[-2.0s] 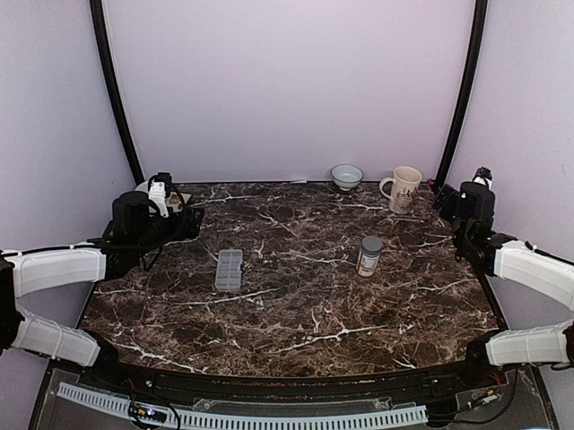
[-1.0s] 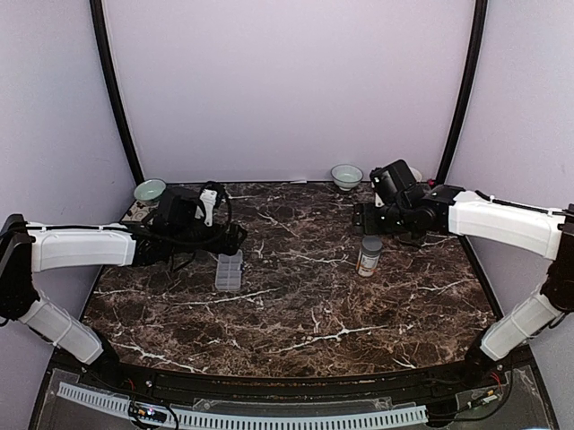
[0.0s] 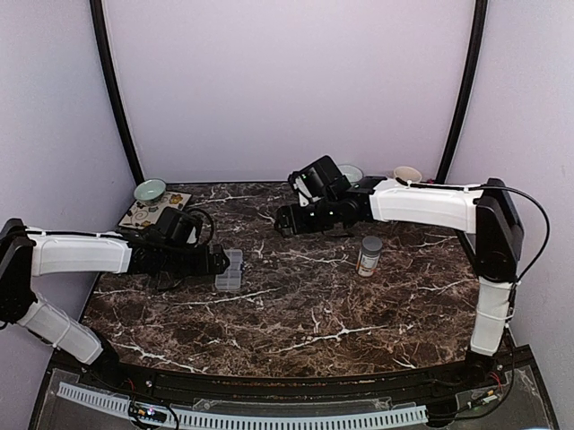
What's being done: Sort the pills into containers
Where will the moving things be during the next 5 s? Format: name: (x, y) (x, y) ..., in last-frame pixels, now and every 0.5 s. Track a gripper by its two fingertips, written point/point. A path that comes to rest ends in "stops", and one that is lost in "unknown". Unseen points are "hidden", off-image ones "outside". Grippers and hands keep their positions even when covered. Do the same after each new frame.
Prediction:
clear plastic pill organizer: (230, 270) (230, 270) (230, 270) (231, 270) (232, 271) (237, 271) (244, 268) (251, 268) (257, 270) (261, 272) (262, 273)
robot's left gripper: (196, 266)/(227, 261) (202, 274)/(222, 263) (209, 275)/(224, 266) (219, 275)/(228, 269) (221, 276)/(227, 271) (225, 276)/(231, 271) (233, 273)/(238, 268) (242, 271)/(245, 267) (246, 271)/(249, 266) (247, 268)/(249, 263) (248, 266)/(250, 261)
robot's right gripper: (275, 228)/(303, 224) (244, 246)/(266, 246) (237, 257)/(256, 260) (239, 264)/(257, 268) (239, 264)/(255, 270) (235, 263)/(251, 269) (242, 255)/(262, 255) (248, 260)/(266, 262) (254, 262)/(268, 266) (257, 266)/(272, 269) (253, 270)/(272, 270)

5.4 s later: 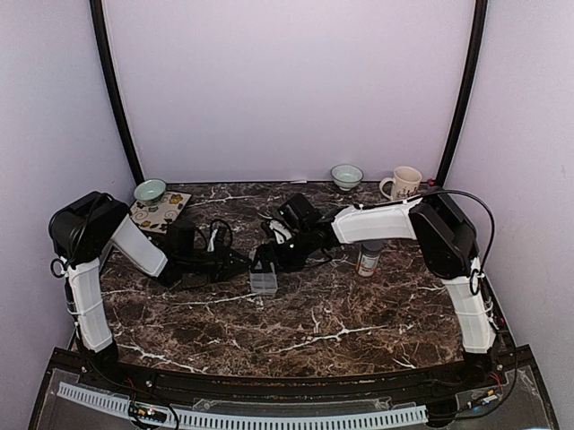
robot's left gripper: (249, 266)/(251, 262) (251, 266)/(253, 261) (250, 268)/(254, 260) (246, 262)/(251, 254) (244, 264)/(249, 257) (236, 259)/(242, 252) (232, 258)/(239, 251) (232, 258)/(239, 251) (231, 262)/(242, 249) (233, 263)/(243, 250) (238, 257)/(244, 247)
robot's right gripper: (251, 271)/(273, 271) (252, 272)/(273, 269) (255, 272)/(274, 268) (254, 273)/(273, 269) (258, 273)/(281, 266) (251, 277)/(279, 269) (246, 279)/(276, 273) (250, 286)/(275, 280) (253, 285)/(274, 280) (248, 273)/(270, 270) (242, 273)/(264, 271)

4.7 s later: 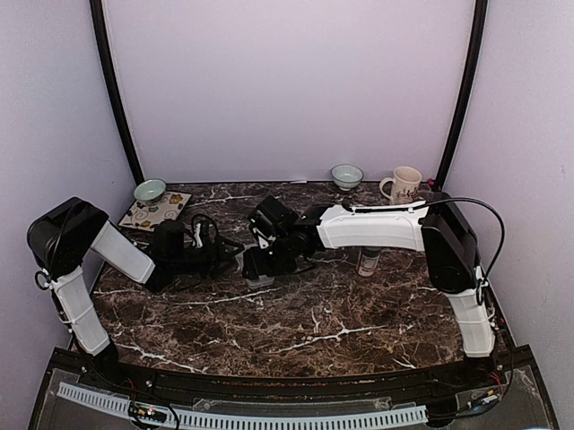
clear plastic pill organizer: (256, 268) (253, 265) (256, 264) (263, 249) (266, 238) (270, 226) (271, 223) (272, 224) (273, 225) (273, 229) (275, 237)
robot's left gripper: (234, 260)/(243, 247) (239, 256)/(243, 249) (246, 250)/(248, 244) (258, 237)/(258, 233) (265, 227)/(263, 221) (268, 215)/(266, 209) (271, 213)/(268, 207) (271, 213)/(268, 207) (273, 215)/(270, 209) (272, 217)/(270, 212) (273, 229)/(272, 223)
robot's right gripper: (246, 274)/(267, 271) (242, 273)/(263, 271) (247, 267)/(273, 264) (273, 231)/(304, 226) (290, 212)/(302, 216) (288, 221)/(293, 228) (286, 223)/(288, 229) (286, 225)/(287, 230) (285, 225)/(286, 229) (286, 228)/(287, 231) (290, 236)/(292, 239)

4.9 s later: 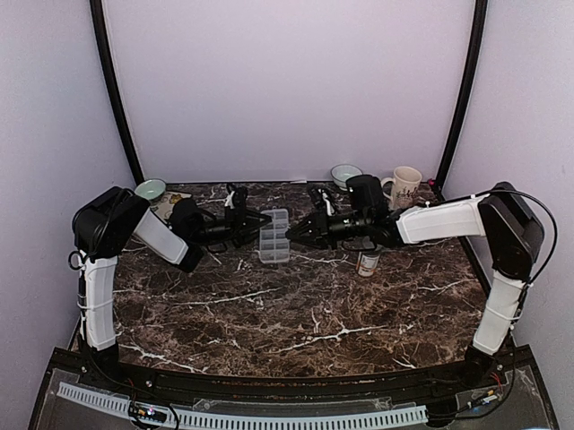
clear plastic pill organizer: (274, 236) (276, 240) (282, 252) (296, 252) (295, 251) (291, 255) stops
robot's left gripper: (272, 226)/(271, 221) (273, 237)/(273, 226) (271, 250)/(273, 234) (262, 260)/(267, 245) (270, 232)/(279, 214) (267, 235)/(283, 220) (265, 238)/(283, 223) (262, 228)/(283, 216) (266, 214)/(291, 207) (269, 224)/(295, 221) (271, 231)/(297, 229)
robot's right gripper: (289, 235)/(291, 238) (288, 236)/(292, 238) (293, 249)/(296, 250) (297, 246)/(301, 247) (298, 245)/(302, 246) (293, 245)/(301, 246) (291, 248)/(300, 250) (303, 246)/(312, 247) (308, 255)/(315, 255) (304, 258)/(312, 258) (300, 262)/(308, 262)

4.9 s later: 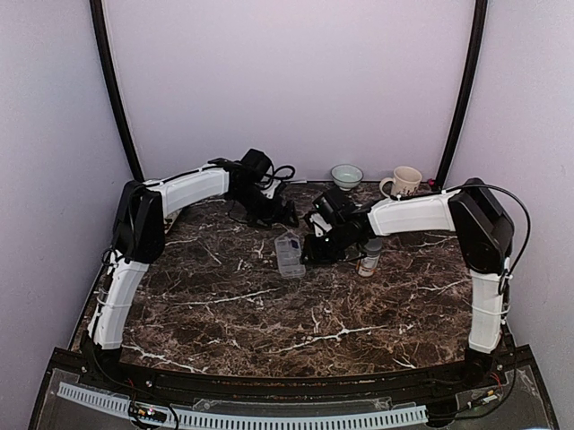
clear plastic pill organizer: (290, 255) (288, 256) (288, 256) (284, 257) (281, 257) (278, 258) stops
robot's left gripper: (271, 229)/(298, 226) (272, 231)/(299, 230) (271, 236)/(298, 236) (269, 237)/(295, 238) (268, 238)/(292, 240) (269, 240)/(290, 242) (268, 240)/(289, 242) (266, 235)/(287, 238) (261, 239)/(281, 242) (253, 238)/(273, 243) (256, 227)/(278, 229)
robot's right gripper: (301, 262)/(309, 262) (296, 263)/(305, 263) (295, 264)/(303, 264) (291, 258)/(299, 257) (290, 259)/(298, 259) (290, 265)/(298, 264) stops

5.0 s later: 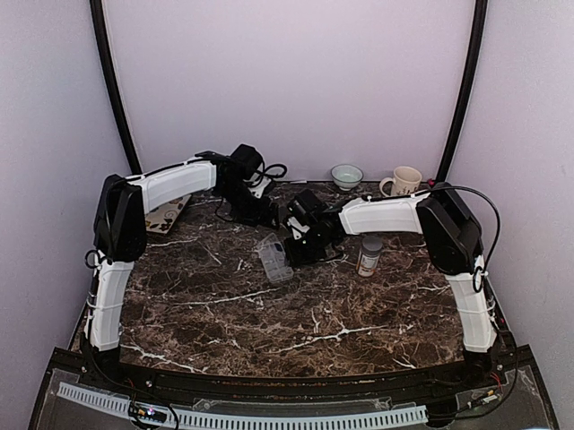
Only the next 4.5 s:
clear plastic pill organizer: (275, 259) (275, 259) (275, 260) (272, 262) (271, 262) (269, 264) (266, 268) (265, 269) stops
robot's left gripper: (257, 225)/(279, 228) (259, 231)/(281, 233) (258, 236)/(280, 239) (253, 239)/(275, 243) (247, 236)/(269, 241) (235, 244)/(257, 250) (222, 266)/(244, 272) (224, 271)/(246, 276) (224, 269)/(246, 275) (223, 251)/(247, 257)

